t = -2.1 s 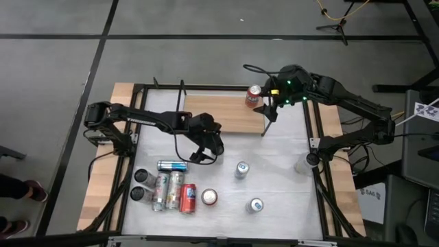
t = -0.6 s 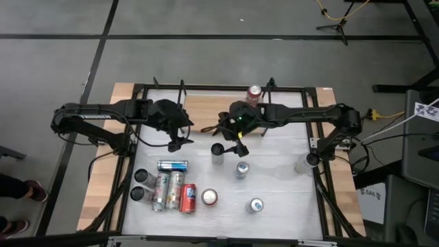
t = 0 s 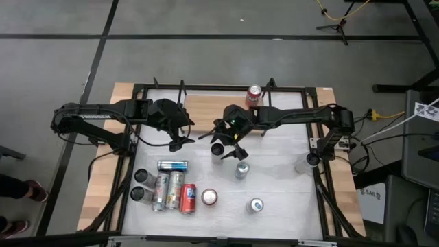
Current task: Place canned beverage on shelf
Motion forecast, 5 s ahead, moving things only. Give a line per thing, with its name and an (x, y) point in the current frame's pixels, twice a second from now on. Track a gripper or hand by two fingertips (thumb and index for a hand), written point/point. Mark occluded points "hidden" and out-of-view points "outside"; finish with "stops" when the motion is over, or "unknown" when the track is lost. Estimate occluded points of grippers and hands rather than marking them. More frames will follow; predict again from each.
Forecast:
white can with black top: (217, 154) (217, 154) (217, 154) (217, 152) (212, 141) (211, 118) (213, 100) (214, 96) stops
robot's left gripper: (194, 125)/(195, 141) (194, 125)/(195, 141) (194, 125)/(194, 141) (194, 124)/(195, 140) (191, 116)/(194, 132) (187, 112)/(189, 129) stops
robot's right gripper: (221, 159)/(211, 144) (219, 161)/(210, 146) (219, 161)/(210, 147) (217, 158)/(211, 148) (210, 148)/(206, 137) (207, 117)/(206, 106) (212, 98)/(212, 87) (211, 97)/(212, 87) (213, 93)/(214, 84) stops

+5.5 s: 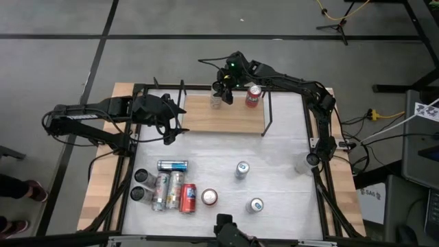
robot's left gripper: (186, 113)/(189, 129) (186, 113)/(189, 130) (186, 113)/(189, 130) (186, 113)/(189, 130) (186, 113)/(189, 130) (186, 113)/(189, 129) (186, 117)/(189, 131) (162, 142)/(169, 152) (139, 160)/(151, 166) (135, 166)/(147, 176) (137, 170)/(148, 181)
robot's right gripper: (214, 94)/(215, 84) (213, 95)/(214, 85) (213, 94)/(214, 85) (213, 96)/(214, 84) (213, 94)/(215, 81) (221, 84)/(223, 70) (239, 99)/(239, 85) (239, 116)/(237, 101) (238, 116)/(235, 101) (243, 122)/(242, 108) (252, 125)/(252, 111)

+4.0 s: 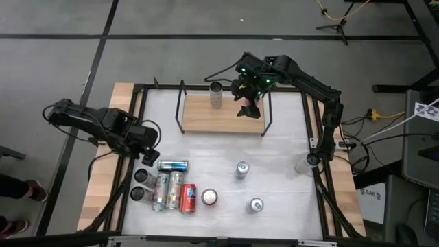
white can with black top: (146, 178) hidden hidden hidden hidden hidden hidden (156, 170) (174, 147) (194, 125) (199, 112)
robot's left gripper: (139, 160)/(151, 166) (135, 166)/(147, 176) (137, 170)/(148, 181) (138, 171)/(149, 183) (140, 171)/(150, 183) (143, 171)/(150, 180) (142, 166)/(150, 174) (142, 159)/(149, 166) (163, 132)/(169, 141) (184, 111)/(187, 123) (192, 100)/(193, 111)
robot's right gripper: (238, 116)/(235, 101) (243, 122)/(242, 108) (252, 125)/(252, 111) stops

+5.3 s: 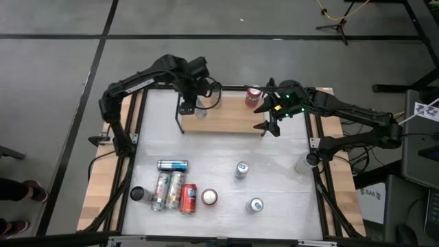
white can with black top: (199, 107) (195, 97) stops
hand on the left: outside (161, 246)/(156, 241) (160, 243)/(155, 235) (160, 243)/(155, 233) (162, 243)/(156, 233) (163, 242)/(158, 232) (164, 242)/(160, 231) (165, 241)/(161, 231) (165, 241)/(161, 230) (165, 241)/(161, 230) (165, 239)/(160, 226)
robot's left gripper: (194, 96)/(193, 107) (191, 87)/(190, 98) (189, 85)/(189, 95) (191, 85)/(191, 95) (191, 85)/(191, 95) (193, 89)/(193, 98) (193, 89)/(193, 98) (193, 89)/(193, 99) (194, 89)/(193, 99) (193, 89)/(193, 99) (195, 86)/(195, 98)

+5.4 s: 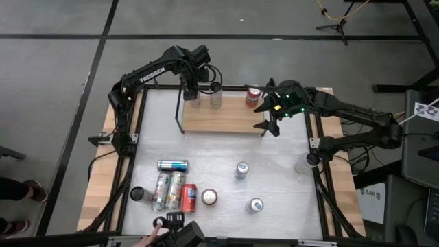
hand on the left: (165, 237)/(160, 224) (163, 238)/(157, 226) (156, 244)/(147, 233) outside outside outside outside outside outside outside outside
robot's left gripper: (193, 82)/(193, 94) (191, 82)/(191, 95) (189, 79)/(189, 92) (183, 81)/(185, 95) (170, 90)/(172, 104) (172, 106)/(175, 119) (178, 111)/(181, 123) stops
robot's right gripper: (253, 126)/(254, 112) (253, 126)/(254, 112) (253, 126)/(254, 112) (245, 119)/(246, 104) (231, 110)/(234, 96) (225, 98)/(233, 85) (225, 91)/(235, 80) (221, 95)/(231, 84) stops

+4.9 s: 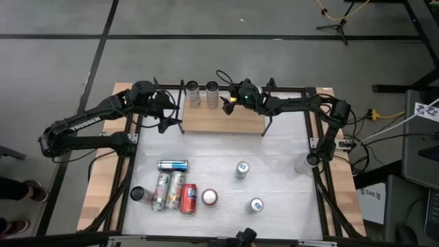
robot's left gripper: (180, 110)/(182, 121) (182, 109)/(185, 118) (172, 127)/(177, 135) (153, 166)/(163, 171) (136, 181)/(149, 187) (129, 190)/(142, 196) (128, 195)/(140, 204) (131, 191)/(143, 200) stops
robot's right gripper: (221, 96)/(230, 85) (222, 95)/(231, 83) (219, 105)/(227, 93) stops

